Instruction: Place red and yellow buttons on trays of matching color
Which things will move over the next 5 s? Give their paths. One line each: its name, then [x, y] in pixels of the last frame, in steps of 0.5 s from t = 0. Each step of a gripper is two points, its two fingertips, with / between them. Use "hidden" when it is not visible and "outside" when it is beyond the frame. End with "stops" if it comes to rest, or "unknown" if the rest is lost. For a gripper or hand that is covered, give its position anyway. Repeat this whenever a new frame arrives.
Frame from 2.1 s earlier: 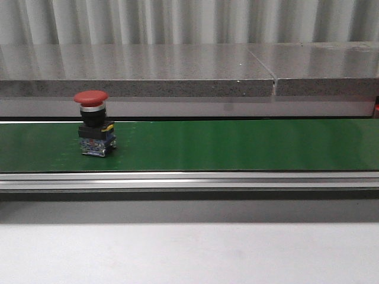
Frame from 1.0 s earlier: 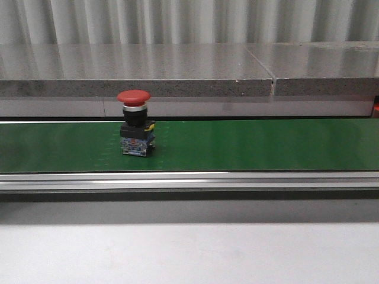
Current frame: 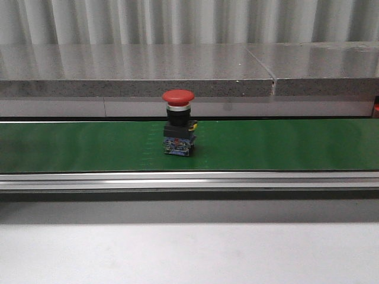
red mushroom push button: [179, 123] [200, 122] [221, 122] [242, 122] [262, 122] [285, 122] [307, 121] [327, 119] [342, 109] hidden hidden
yellow mushroom push button: hidden [2, 121] [10, 120] [28, 120] [46, 120] [67, 119] [86, 119] [106, 118] [126, 118] [145, 118] [166, 118]
robot's right gripper: outside outside outside outside outside outside [340, 61]/outside [321, 105]/[357, 101] [342, 96]/[366, 93] outside outside

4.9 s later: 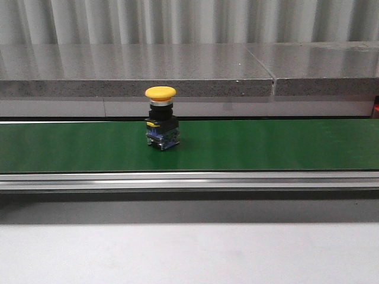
yellow mushroom push button: [162, 118] [181, 118] [204, 118] [224, 117] [243, 117] [262, 117] [283, 117] [303, 117] [323, 116] [343, 116] [363, 115]
robot's right gripper: outside outside outside outside outside outside outside outside outside [364, 66]/outside [365, 107]/outside

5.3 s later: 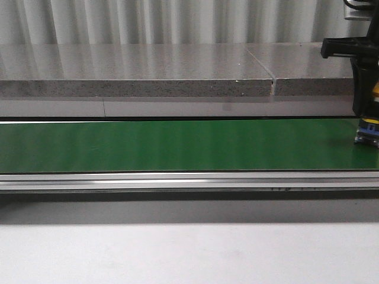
robot's right gripper: [371, 112]/outside outside outside outside outside outside outside outside outside outside outside

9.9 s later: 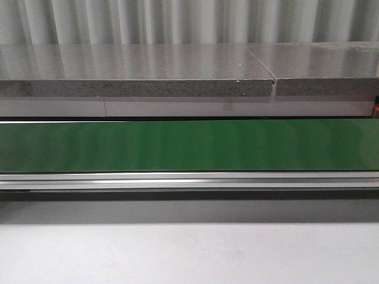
red mushroom push button: hidden hidden hidden hidden hidden [0, 123] [18, 122] [37, 122] [57, 122] [78, 122] [100, 122]

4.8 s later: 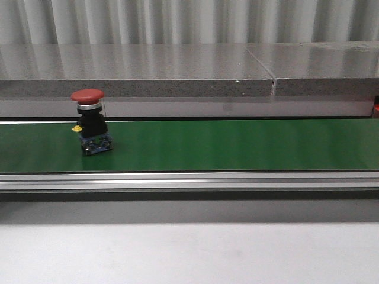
red mushroom push button: [92, 122] [113, 121] [134, 121] [155, 121] [175, 121] [196, 121] [217, 120] [239, 120] [260, 118] [281, 117] [310, 92]
yellow mushroom push button: hidden hidden hidden hidden [0, 122] [12, 122] [30, 122] [51, 122] [72, 122] [94, 121] [114, 121]
robot's right gripper: outside outside outside outside outside outside outside [355, 12]/outside [313, 76]/[347, 77] [284, 111]/[308, 109] [287, 87]/[306, 86]

